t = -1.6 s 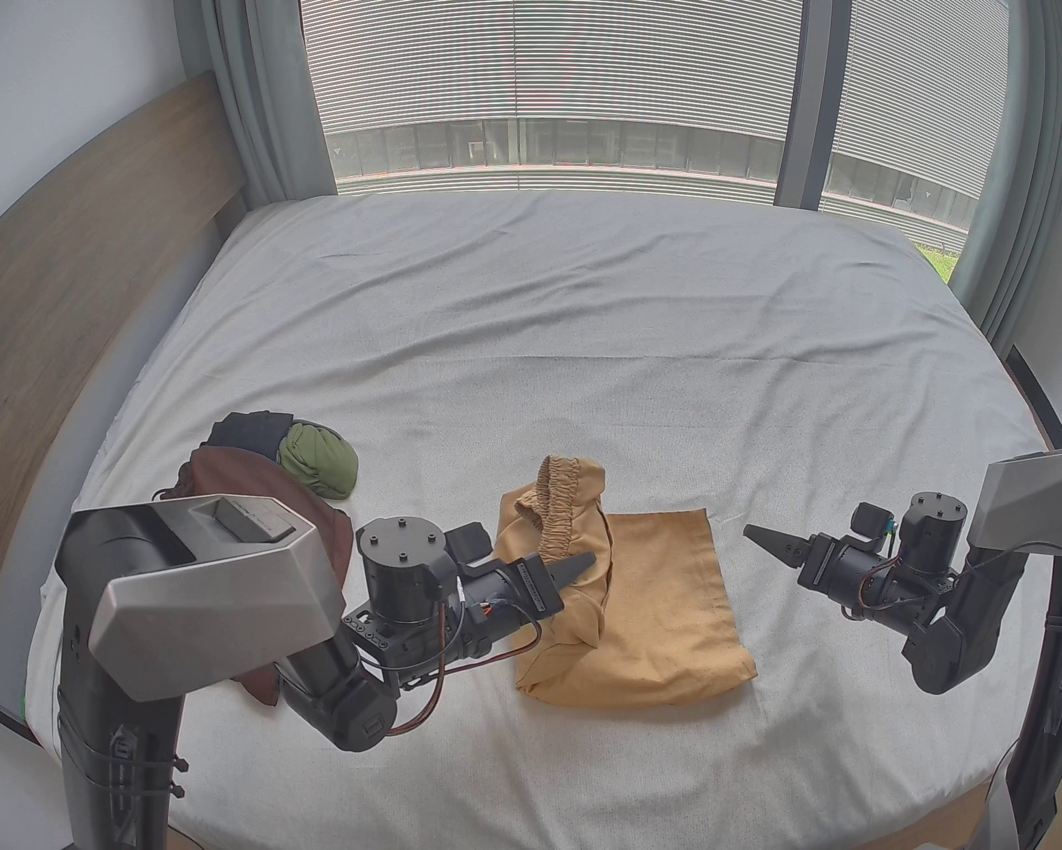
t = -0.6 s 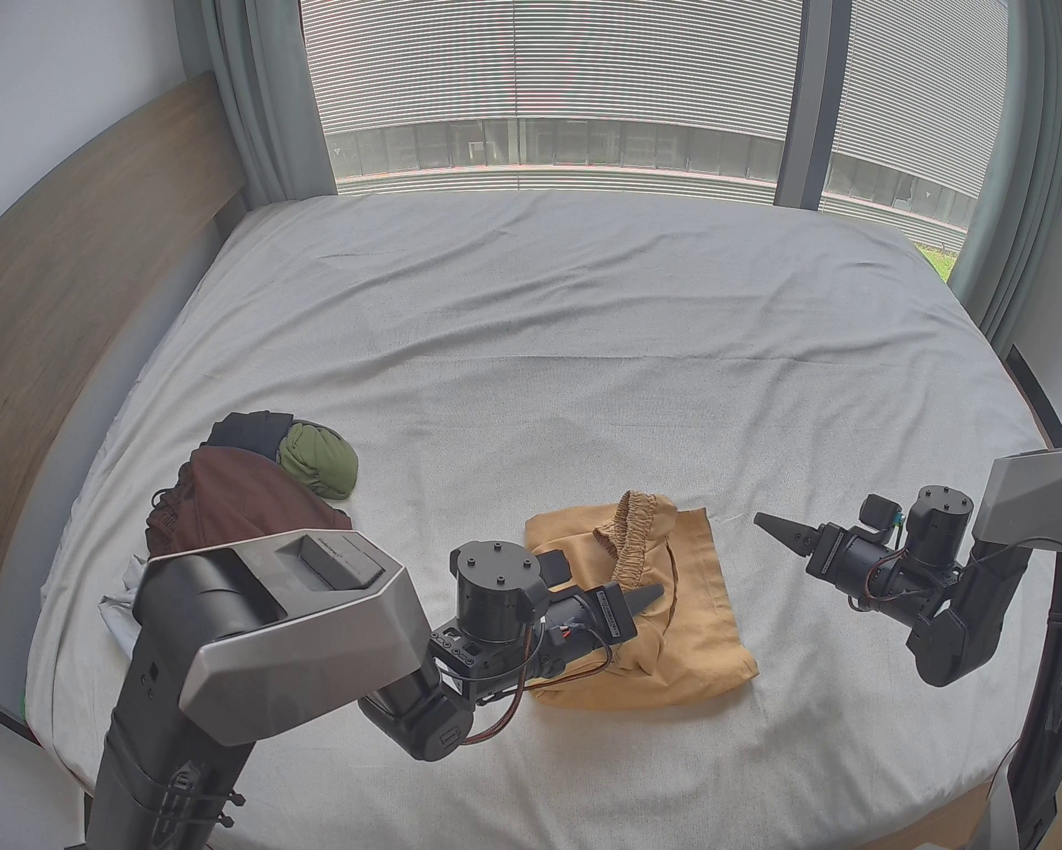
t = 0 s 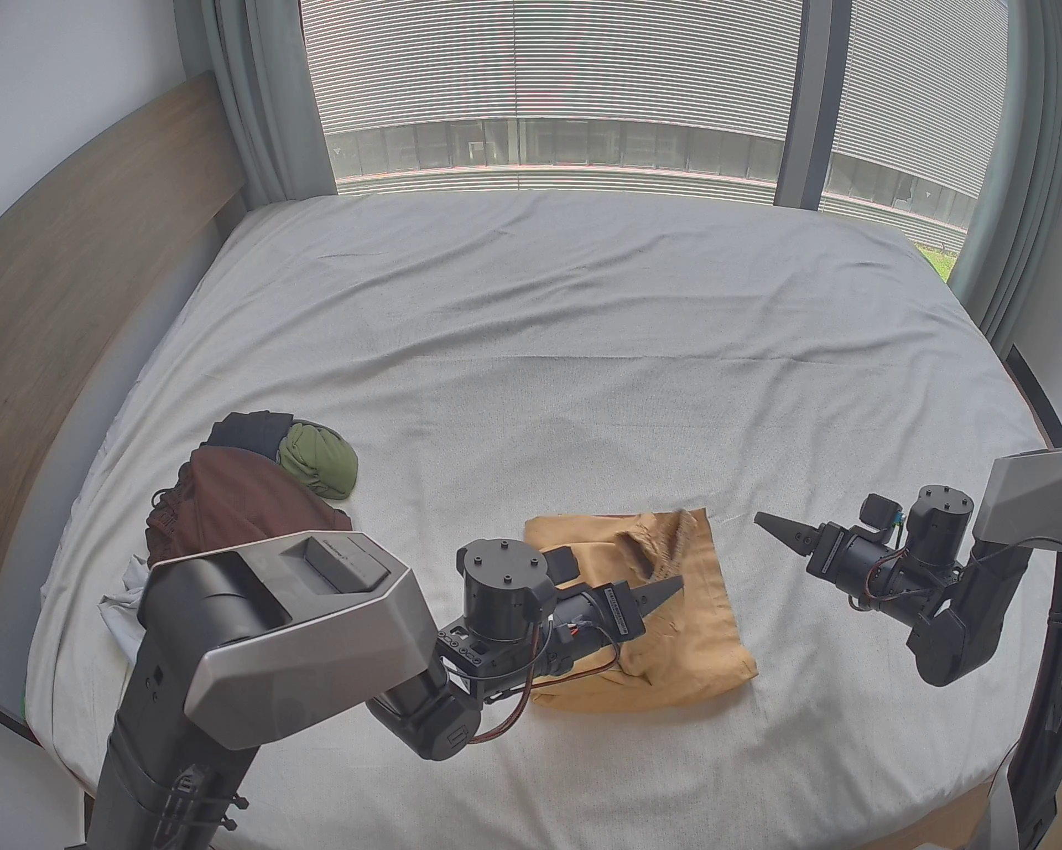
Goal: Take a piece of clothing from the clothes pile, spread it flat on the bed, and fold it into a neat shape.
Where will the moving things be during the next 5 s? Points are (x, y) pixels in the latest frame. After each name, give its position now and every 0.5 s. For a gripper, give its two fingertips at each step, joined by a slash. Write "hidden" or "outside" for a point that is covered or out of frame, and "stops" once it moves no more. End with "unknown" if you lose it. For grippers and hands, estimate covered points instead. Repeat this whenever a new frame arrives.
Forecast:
robot's left gripper: (648, 587)/(676, 579) (636, 596)/(696, 580) (535, 582)/(594, 567) (471, 570)/(525, 554) (470, 569)/(525, 554) (473, 575)/(528, 560) (474, 584)/(530, 571) stops
robot's right gripper: (760, 514)/(795, 530) (759, 517)/(794, 533) (734, 546)/(771, 559) (689, 573)/(729, 581) (672, 574)/(713, 581) (704, 570)/(706, 571) (730, 550)/(732, 551) (731, 550)/(739, 554) (728, 567)/(768, 578) (713, 627)/(756, 639) (697, 645)/(740, 660)

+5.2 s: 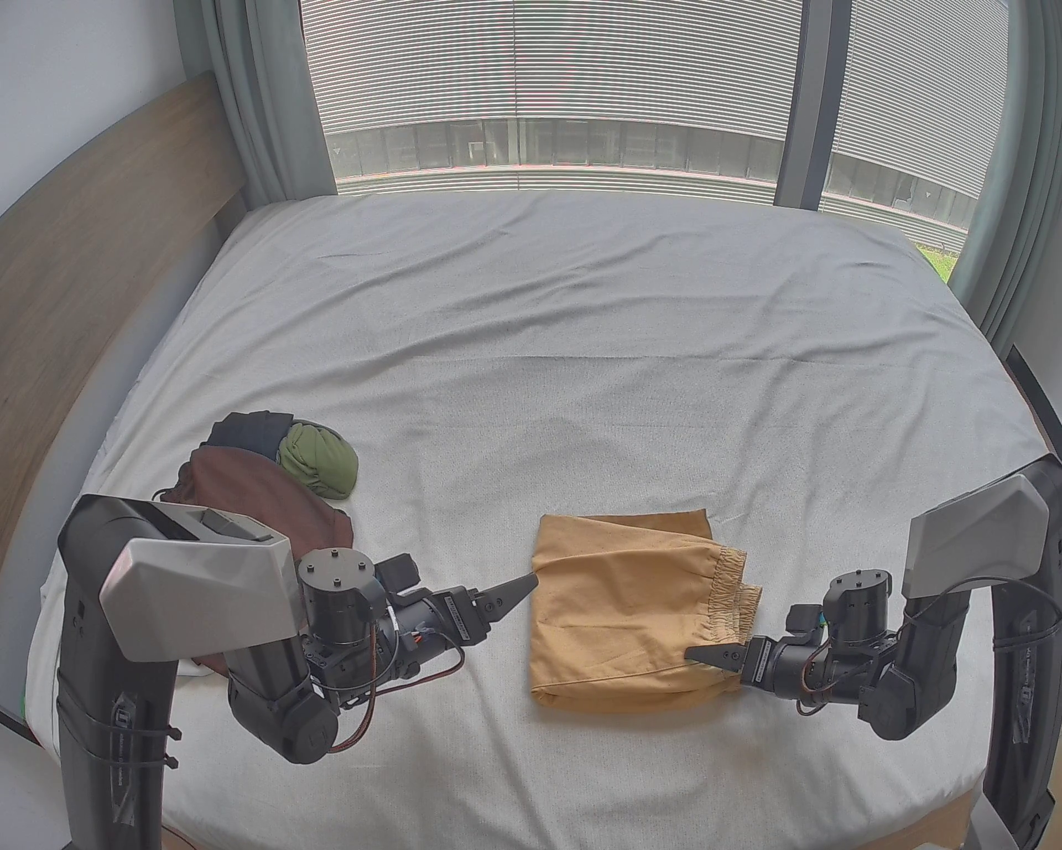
tan shorts: (640, 613) (640, 613) (640, 613) (640, 613) (640, 612) (638, 608) (632, 599) (626, 572) (624, 520) (607, 465) (587, 418)
robot's left gripper: (476, 589)/(532, 578) (476, 590)/(533, 578) (476, 591)/(533, 579) (476, 590)/(533, 579) (476, 589)/(533, 578) (476, 588)/(532, 576) (471, 582)/(527, 569) (463, 576)/(519, 563) (428, 560)/(483, 545) stops
robot's right gripper: (689, 649)/(732, 666) (691, 644)/(734, 663) (691, 659)/(736, 677) (674, 640)/(722, 658) (674, 644)/(712, 659) (688, 627)/(698, 632) (679, 604)/(687, 607) (671, 562)/(678, 564) (662, 487)/(669, 490) (641, 424)/(648, 429) (617, 376)/(625, 383)

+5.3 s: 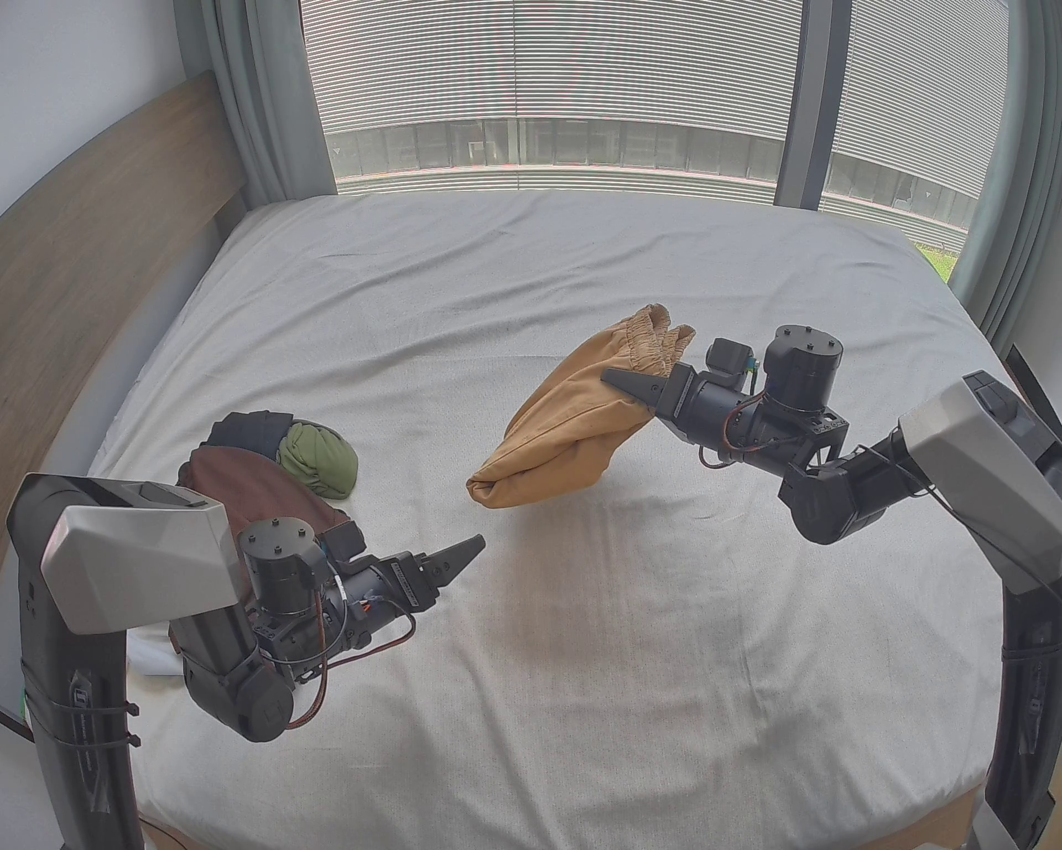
tan shorts: (579, 412) (566, 403) (564, 410) (577, 446) (590, 482) stops
robot's left gripper: (424, 554)/(479, 540) (423, 553)/(478, 539) (420, 553)/(474, 538) (421, 555)/(476, 540) (422, 553)/(476, 539) (423, 552)/(478, 538) (422, 551)/(476, 537) (421, 550)/(476, 536) (420, 541)/(474, 526) (371, 465)/(424, 451) (261, 516)/(329, 563)
robot's right gripper: (606, 371)/(614, 378) (591, 348)/(599, 355) (593, 399)/(600, 404) (628, 480)/(636, 484) (622, 495)/(654, 509) (693, 440)/(724, 462) (650, 416)/(684, 436) (626, 486)/(665, 497) (634, 464)/(674, 476) (727, 414)/(767, 421) (856, 552)/(886, 516)

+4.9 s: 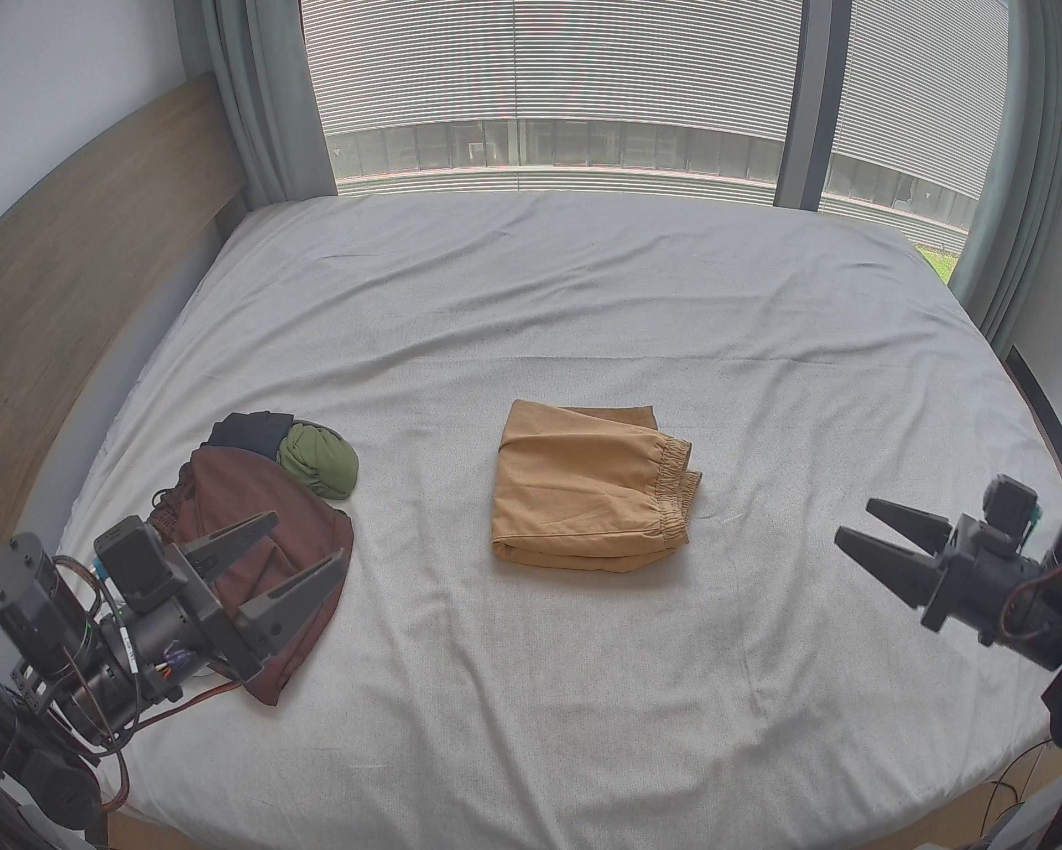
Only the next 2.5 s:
robot's left gripper: (274, 514)/(340, 555) (221, 546)/(295, 609) (168, 615)/(241, 696) (122, 683)/(197, 780) (106, 726)/(184, 817) (71, 716)/(148, 772)
robot's right gripper: (842, 526)/(873, 498) (898, 607)/(930, 552) (948, 700)/(978, 625) (977, 759)/(1012, 673) (987, 742)/(1027, 678) (1020, 689)/outside

